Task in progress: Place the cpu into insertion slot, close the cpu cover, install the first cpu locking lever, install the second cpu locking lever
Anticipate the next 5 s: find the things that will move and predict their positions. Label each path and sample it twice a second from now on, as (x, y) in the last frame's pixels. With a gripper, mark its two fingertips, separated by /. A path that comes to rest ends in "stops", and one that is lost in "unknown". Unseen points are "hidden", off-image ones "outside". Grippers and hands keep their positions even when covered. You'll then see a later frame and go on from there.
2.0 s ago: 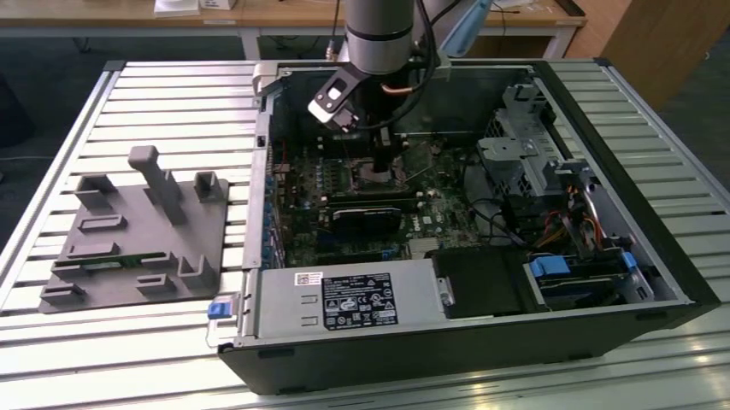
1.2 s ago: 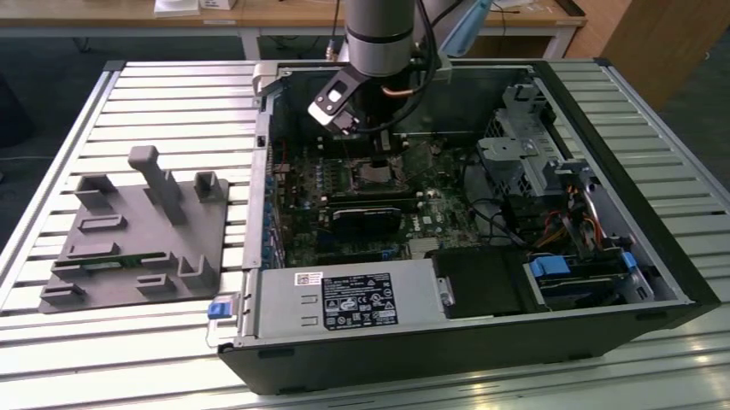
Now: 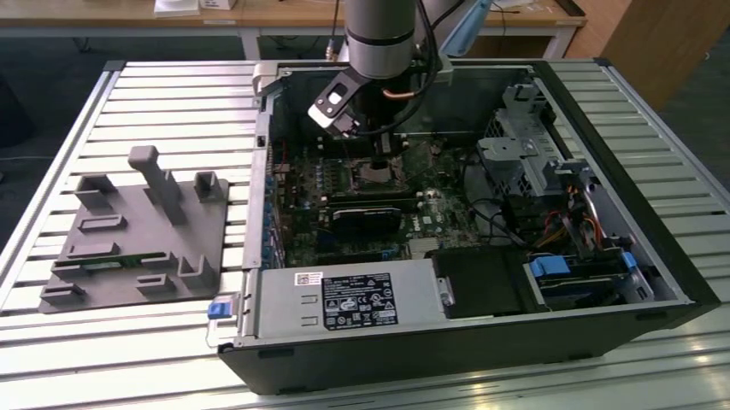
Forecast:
gripper: (379, 174)/(379, 174) (379, 173)/(379, 173) (379, 171)/(379, 171) (379, 169)/(379, 169) (380, 167)/(379, 167) (380, 166)/(380, 165) (380, 161)/(380, 161) (381, 156)/(381, 156) (381, 152)/(381, 152) (384, 152)/(384, 152) (387, 155)/(387, 154)

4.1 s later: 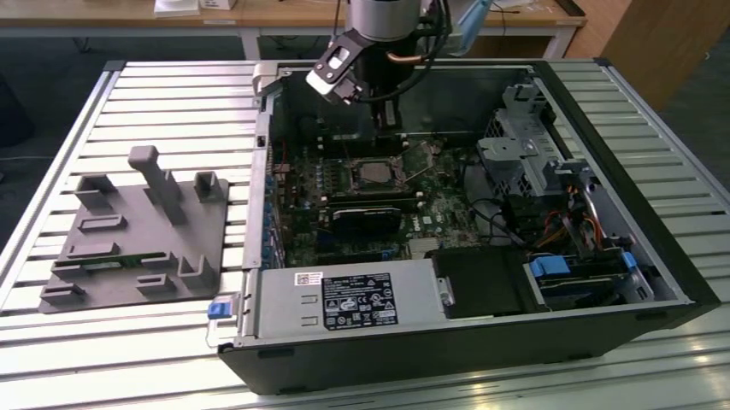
gripper: (381, 152)/(381, 152) (385, 153)/(385, 152) (387, 155)/(387, 155) (393, 156)/(393, 156) (403, 156)/(403, 155) (408, 155)/(408, 155) (410, 155)/(410, 155) (411, 155)/(411, 155) (411, 154)/(411, 154) (412, 153)/(412, 153) (419, 153)/(419, 152)

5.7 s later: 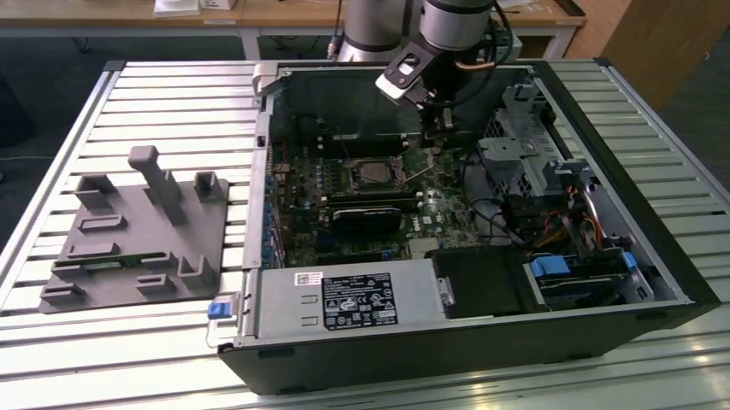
gripper: (425, 153)/(425, 152) (429, 153)/(429, 152) (433, 153)/(433, 153) (437, 153)/(437, 153) (440, 153)/(440, 153) (441, 156)/(441, 156) (441, 159)/(441, 159) (435, 159)/(435, 159) (427, 159)/(427, 159) (425, 156)/(425, 155) (419, 156)/(419, 155)

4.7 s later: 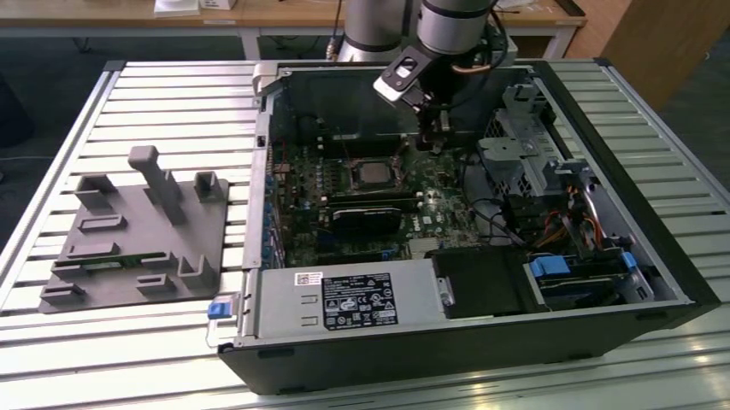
metal CPU socket cover: (406, 155) (402, 154) (398, 154) (376, 167) (375, 171) stops
gripper: (423, 155)/(423, 155) (416, 156)/(416, 156) (411, 156)/(411, 156) (407, 157)/(407, 156) (406, 158)/(406, 158) (405, 159)/(405, 159) (403, 159)/(403, 159) (400, 160)/(400, 159) (397, 160)/(397, 160) (392, 161)/(392, 160) (389, 161)/(389, 161)

